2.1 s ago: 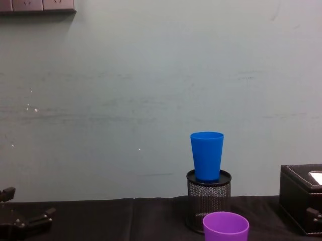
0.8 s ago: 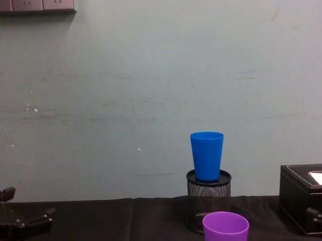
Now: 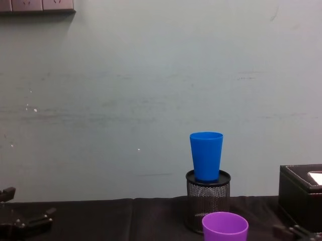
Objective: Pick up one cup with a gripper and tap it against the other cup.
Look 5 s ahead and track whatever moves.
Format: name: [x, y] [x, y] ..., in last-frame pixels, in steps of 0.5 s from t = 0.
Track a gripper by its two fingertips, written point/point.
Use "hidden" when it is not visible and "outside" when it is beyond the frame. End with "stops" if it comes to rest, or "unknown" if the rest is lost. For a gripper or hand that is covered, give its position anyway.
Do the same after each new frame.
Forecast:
purple plastic cup: [225, 240] [225, 240] [226, 240] [229, 234] [234, 212] [235, 208] [237, 203] [238, 200] stops
right gripper: [241, 240]/[275, 230] [208, 240]/[245, 222] [200, 237]/[235, 218] [203, 230]/[235, 214] [209, 204]/[242, 190] [210, 199]/[244, 186] [212, 193]/[246, 181] [213, 190]/[247, 178] stops

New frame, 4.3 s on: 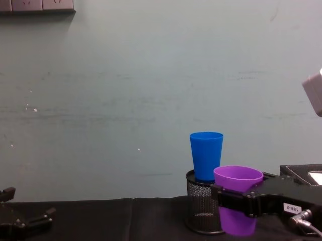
purple plastic cup: [238, 200] [238, 200] [238, 200] [238, 200] [238, 200] [238, 200] [238, 200] [238, 200] [238, 200] [238, 200] [231, 190]
right gripper: [213, 190]/[247, 178] [213, 190]/[247, 178] [213, 190]/[247, 178] [213, 190]/[247, 178] [213, 190]/[247, 178] [213, 190]/[247, 178] [213, 190]/[247, 178] [213, 190]/[247, 178] [213, 190]/[247, 178] [213, 190]/[247, 178] [207, 180]/[239, 170]

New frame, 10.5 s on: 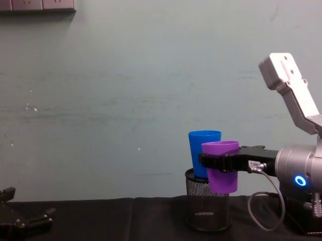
purple plastic cup: [221, 166] [221, 166] [221, 166] [221, 166] [221, 166] [221, 166] [226, 172] [233, 184] [228, 222] [226, 236] [226, 240]
right gripper: [200, 158]/[227, 151] [200, 158]/[227, 151] [200, 158]/[227, 151] [200, 158]/[227, 151] [200, 158]/[227, 151] [200, 158]/[227, 151] [204, 163]/[232, 156] [209, 174]/[240, 166] [204, 217]/[237, 202] [198, 226]/[235, 209] [219, 201]/[259, 186]

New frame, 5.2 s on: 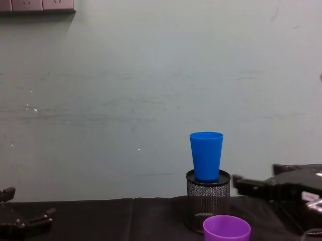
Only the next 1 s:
right gripper: [235, 181]/[275, 169] [267, 199]/[311, 187] [267, 198]/[311, 186]

